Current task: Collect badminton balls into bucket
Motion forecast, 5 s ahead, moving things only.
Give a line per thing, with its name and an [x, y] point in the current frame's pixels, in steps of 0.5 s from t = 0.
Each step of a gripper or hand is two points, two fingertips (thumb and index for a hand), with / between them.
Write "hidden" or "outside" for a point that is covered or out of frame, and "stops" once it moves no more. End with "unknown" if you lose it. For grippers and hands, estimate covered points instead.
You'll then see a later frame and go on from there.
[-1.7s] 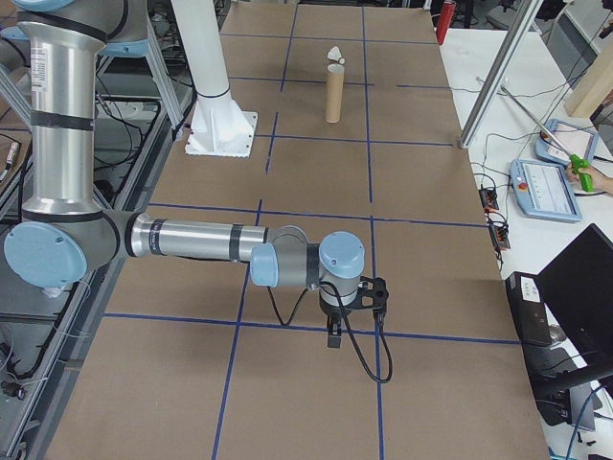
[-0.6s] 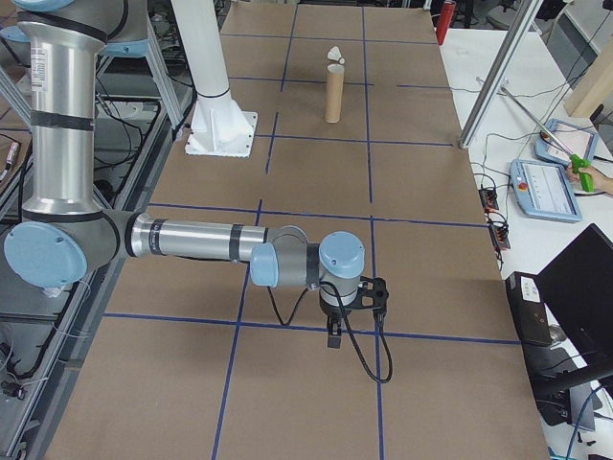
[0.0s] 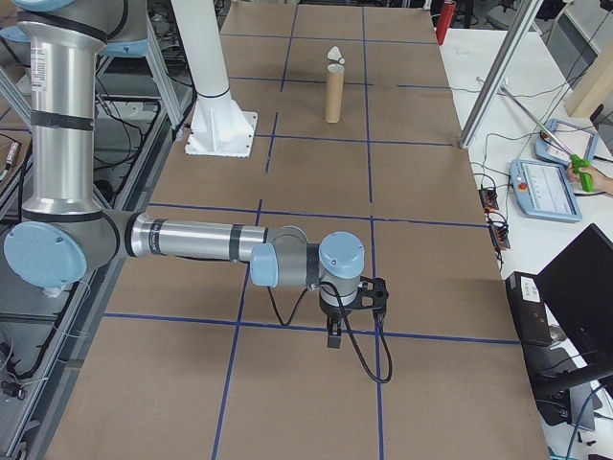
white shuttlecock: [336, 55] [336, 55] [336, 55] [336, 55] [336, 55] [334, 55] [333, 56] [331, 54] [326, 38] [319, 21] [317, 19]
left gripper (far arm): outside [344, 15]/[347, 15] [340, 23]/[345, 23] [336, 33]/[342, 32] [331, 42]/[340, 41] [331, 47]/[338, 46] [331, 52]/[336, 51] [331, 54]/[334, 53] [327, 38]/[329, 37] [320, 22]/[323, 21] [318, 20]/[320, 19]

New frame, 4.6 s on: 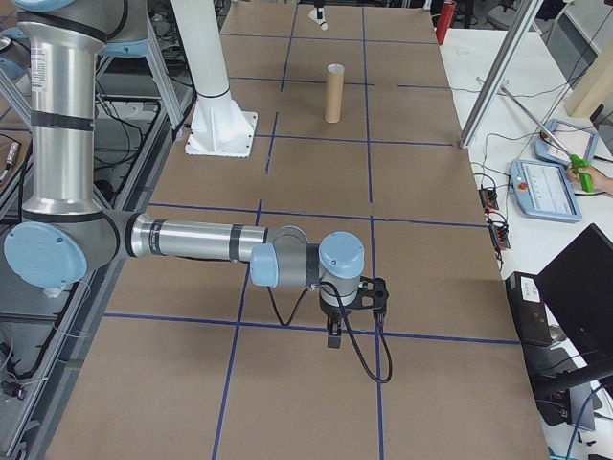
white shuttlecock: [318, 18] [316, 20] [315, 21] [315, 23] [329, 32] [336, 39] [342, 46] [340, 52] [338, 59] [337, 66] [336, 69]
left gripper (far arm): [319, 19]/[322, 18] [317, 21]/[320, 19] [316, 22]/[318, 20] [316, 24]/[318, 22] [328, 34]/[330, 32] [332, 42]/[336, 39] [337, 50]/[341, 47] [335, 55]/[339, 52] [332, 59]/[337, 56] [330, 61]/[335, 57] [328, 60]/[332, 56]
human hand: [578, 170]/[568, 173] [578, 170]/[568, 173] [578, 170]/[568, 173] [578, 170]/[568, 173] [578, 170]/[568, 173] [578, 170]/[568, 173] [578, 170]/[568, 173] [588, 165]/[570, 171] [596, 163]/[571, 170] stops

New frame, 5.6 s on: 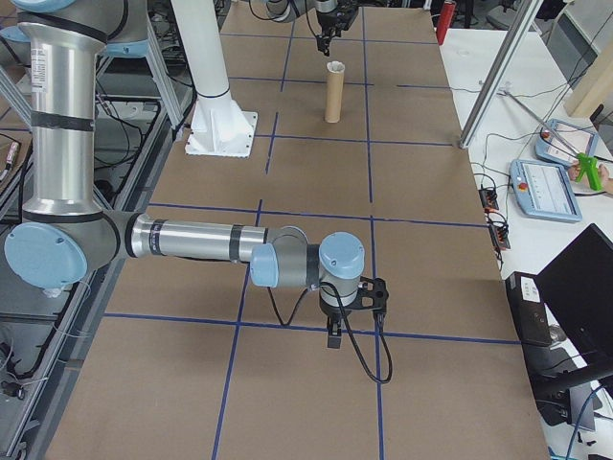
left gripper (far arm): [326, 56]/[329, 53] [345, 39]/[347, 36] [363, 22]/[365, 20] outside outside outside outside outside outside outside outside
human hand: [599, 167]/[570, 172] [598, 168]/[570, 173] [597, 170]/[570, 175] [595, 171]/[570, 175] [592, 173]/[569, 175] [590, 173]/[569, 176] stops

